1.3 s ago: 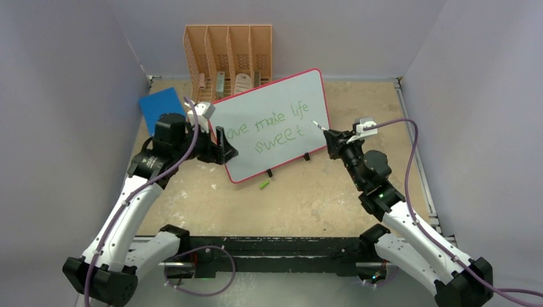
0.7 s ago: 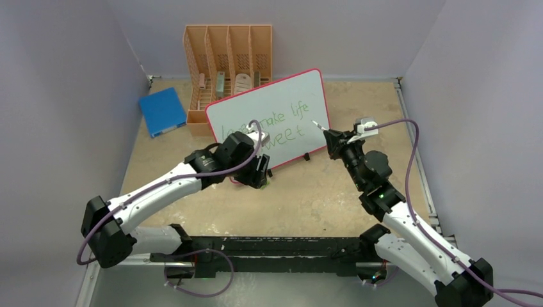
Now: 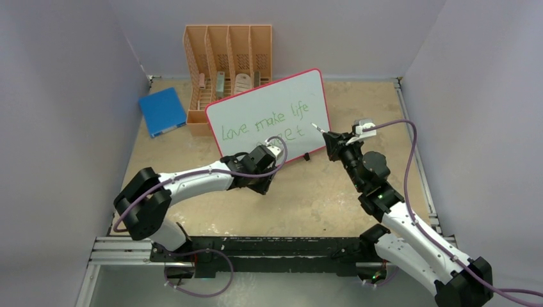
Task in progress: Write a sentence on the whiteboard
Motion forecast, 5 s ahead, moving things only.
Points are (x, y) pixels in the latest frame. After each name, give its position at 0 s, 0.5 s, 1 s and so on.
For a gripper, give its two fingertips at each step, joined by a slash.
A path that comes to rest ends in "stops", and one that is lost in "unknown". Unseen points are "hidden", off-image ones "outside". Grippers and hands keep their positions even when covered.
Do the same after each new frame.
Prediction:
white marker pen: (324, 132) (324, 132) (321, 133) (318, 134) (310, 133) (300, 147) (295, 152) (292, 154) (289, 156) stops
robot's left gripper: (260, 185)/(267, 189) (260, 181)/(265, 185) (263, 186)/(266, 187) (264, 184)/(265, 185) (261, 163)/(262, 164) (259, 158)/(260, 160) (263, 156)/(264, 158) (265, 158)/(265, 160) (265, 158)/(266, 160) (266, 159)/(267, 161) (270, 159)/(271, 161)
robot's right gripper: (326, 132)/(327, 131) (325, 132)/(327, 131) (325, 132)/(326, 132) (319, 134)/(321, 134) (313, 131)/(314, 130) (304, 145)/(305, 144) (298, 153)/(299, 152) (296, 154)/(297, 152) (296, 154)/(297, 152) (295, 154)/(296, 153) (291, 156)/(292, 154)

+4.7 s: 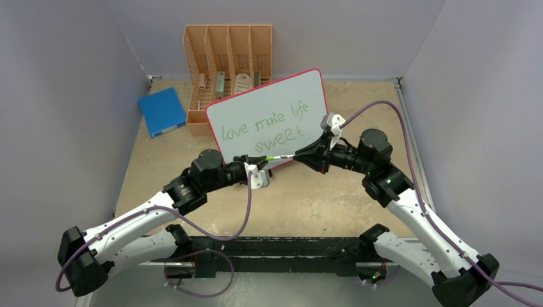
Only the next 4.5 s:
green marker cap: (268, 159) (271, 160) (271, 160) hidden hidden (273, 182) (272, 196) stops
white marker pen: (288, 156) (290, 158) (289, 158) (290, 163) (291, 168) (290, 177) (288, 192) (289, 195) stops
robot's left gripper: (267, 158)/(268, 160) (269, 161)/(270, 163) (270, 161)/(271, 163) (283, 165)/(283, 166) (271, 170)/(274, 181) (269, 166)/(275, 186) (256, 149)/(267, 168) (242, 137)/(259, 154) (197, 125)/(227, 133) (141, 147)/(174, 146)
robot's right gripper: (294, 154)/(295, 152) (289, 157)/(290, 155) (287, 157)/(288, 155) (284, 163)/(285, 161) (291, 157)/(292, 156) (287, 178)/(288, 177) (286, 190)/(287, 189) (288, 187)/(297, 185) (307, 154)/(323, 154) (365, 126)/(391, 134)

